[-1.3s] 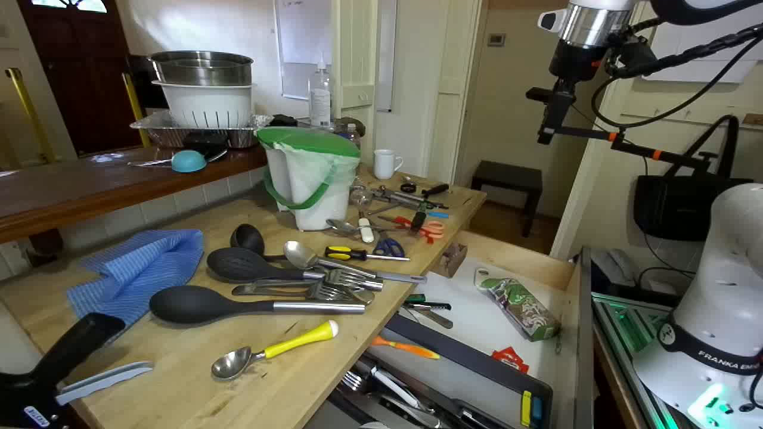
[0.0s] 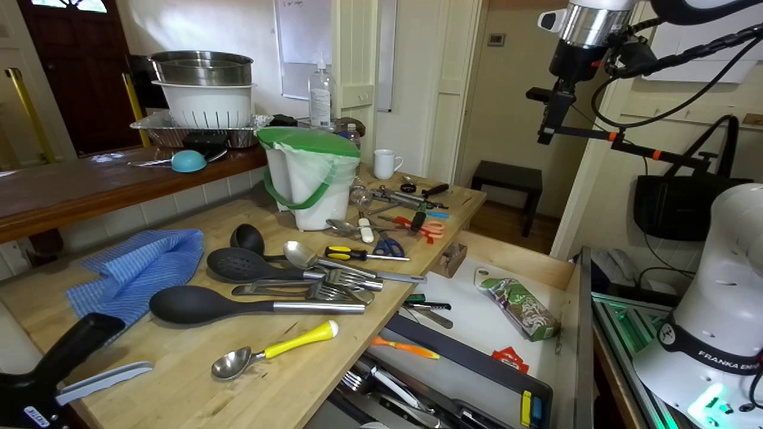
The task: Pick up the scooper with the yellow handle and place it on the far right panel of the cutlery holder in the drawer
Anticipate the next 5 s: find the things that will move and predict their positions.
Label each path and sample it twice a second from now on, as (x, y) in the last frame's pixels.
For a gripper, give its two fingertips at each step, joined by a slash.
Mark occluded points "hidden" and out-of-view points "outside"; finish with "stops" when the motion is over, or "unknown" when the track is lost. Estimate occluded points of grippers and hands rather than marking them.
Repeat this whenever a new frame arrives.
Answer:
yellow-handled ice cream scoop: (274, 350) (274, 350) (274, 350) (274, 350) (274, 350) (274, 350) (274, 350) (274, 350) (274, 345) (273, 337) (340, 317)
gripper: (547, 124)/(542, 143) (542, 125)/(539, 144) (495, 174)/(505, 196) (434, 227)/(448, 254) (362, 255)/(372, 288) (314, 293)/(337, 328) (303, 292)/(328, 326) (293, 308)/(314, 345) (284, 340)/(296, 369) (277, 338)/(278, 346) (328, 317)/(333, 323)

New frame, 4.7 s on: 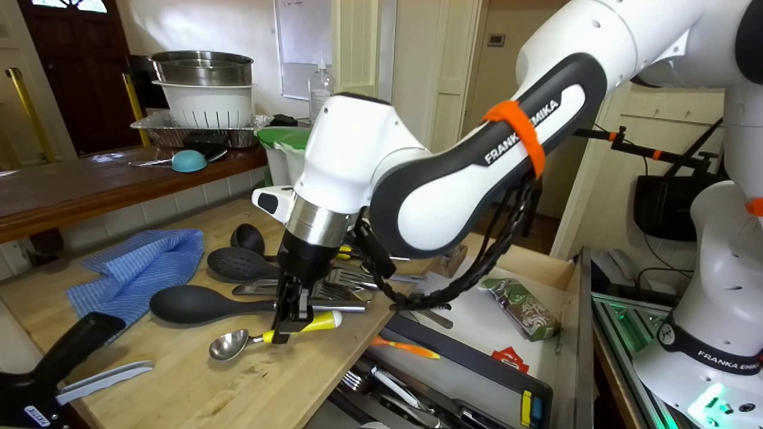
yellow-handled ice cream scoop: (273, 335) (374, 309) (475, 282) (538, 274) (509, 306) (484, 326) (480, 328) (475, 331) (472, 337) (463, 352) (462, 366)
gripper: (279, 330)/(280, 338) (380, 298)/(386, 304) (514, 264)/(520, 269) (536, 273)/(539, 280) (501, 305)/(500, 311) (479, 326)/(477, 332) (476, 324)/(474, 330) (471, 327)/(469, 333) (468, 331)/(466, 337) (456, 343)/(453, 349) (460, 351)/(452, 371)

